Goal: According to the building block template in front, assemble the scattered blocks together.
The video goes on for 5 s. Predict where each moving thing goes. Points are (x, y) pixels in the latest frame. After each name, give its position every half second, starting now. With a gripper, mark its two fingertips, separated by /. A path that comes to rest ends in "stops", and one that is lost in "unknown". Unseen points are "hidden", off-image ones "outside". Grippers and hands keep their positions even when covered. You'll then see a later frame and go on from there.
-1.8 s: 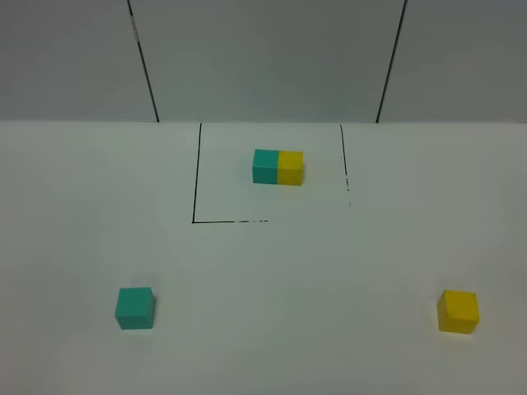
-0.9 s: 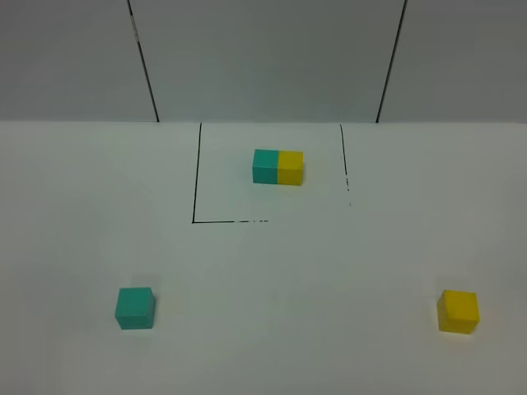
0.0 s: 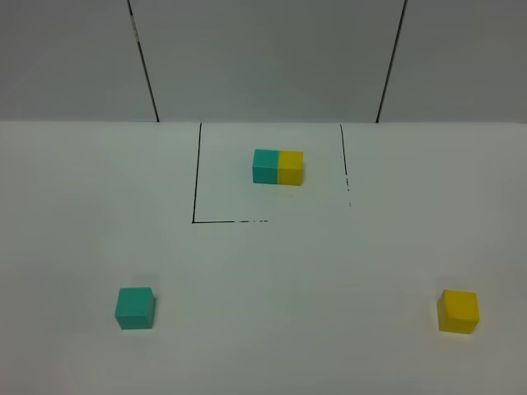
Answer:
teal cube: (135, 309) (135, 309) (135, 309) (135, 309) (135, 309) (135, 309) (135, 309) (135, 309) (128, 311) (140, 264) (190, 241)
left gripper: outside outside (0, 317)/(28, 307) (37, 304)/(88, 298) (79, 298)/(148, 299) (92, 304)/(161, 309) (96, 311)/(162, 317) (106, 313)/(164, 318) (108, 310)/(149, 318) (127, 260)/(156, 275) (184, 234)/(199, 258)

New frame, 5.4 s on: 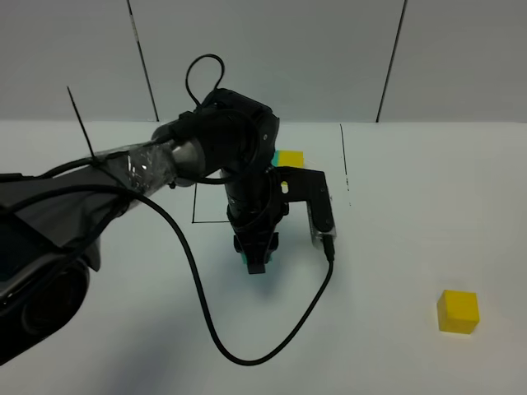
teal cube: (257, 246) (266, 255) (268, 260) stops
left gripper: (257, 239)/(257, 272) (266, 250)/(265, 282) (269, 255)/(266, 289) (271, 257)/(267, 293) (272, 252)/(268, 295) (277, 243)/(274, 285) (245, 204)/(256, 235) (49, 167)/(98, 184) outside outside outside

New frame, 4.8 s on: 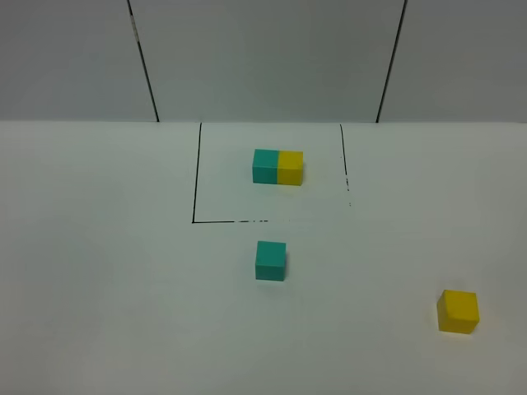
right gripper: outside outside outside outside outside outside outside outside outside (442, 318)/(517, 314) (416, 316)/(496, 306)

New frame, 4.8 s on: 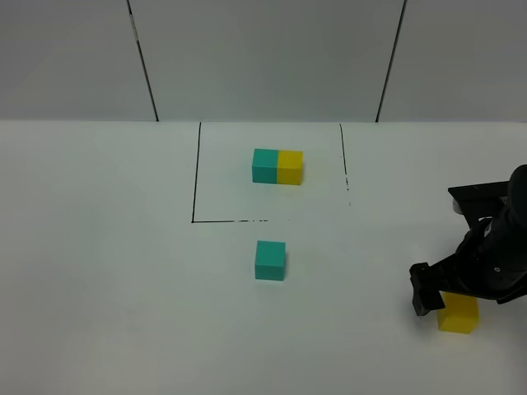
yellow cube: (458, 311) (458, 311) (452, 314) (448, 286) (412, 277) (356, 270) (331, 265) (316, 262) (304, 263) (297, 263) (297, 264)
right gripper: (419, 314)/(499, 302) (412, 319)/(490, 315) (429, 320)/(478, 319) (433, 295)/(472, 286) (417, 307)/(433, 277) (369, 302)/(371, 265) (341, 289)/(342, 256) (324, 285)/(324, 252) (312, 286)/(314, 253) (305, 286)/(307, 253) (308, 286)/(307, 253)

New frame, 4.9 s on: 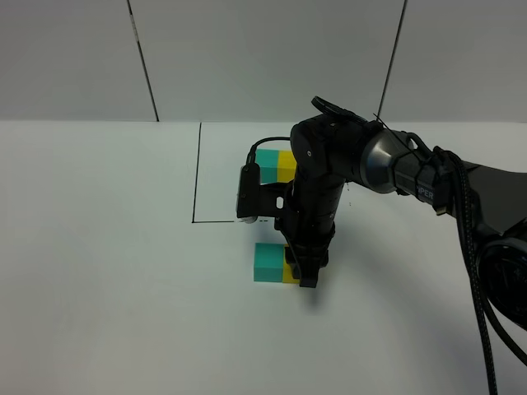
right gripper: (308, 286)/(307, 253) (307, 286)/(307, 253) (303, 269)/(313, 242) (422, 208)/(473, 188) outside outside outside outside outside outside outside

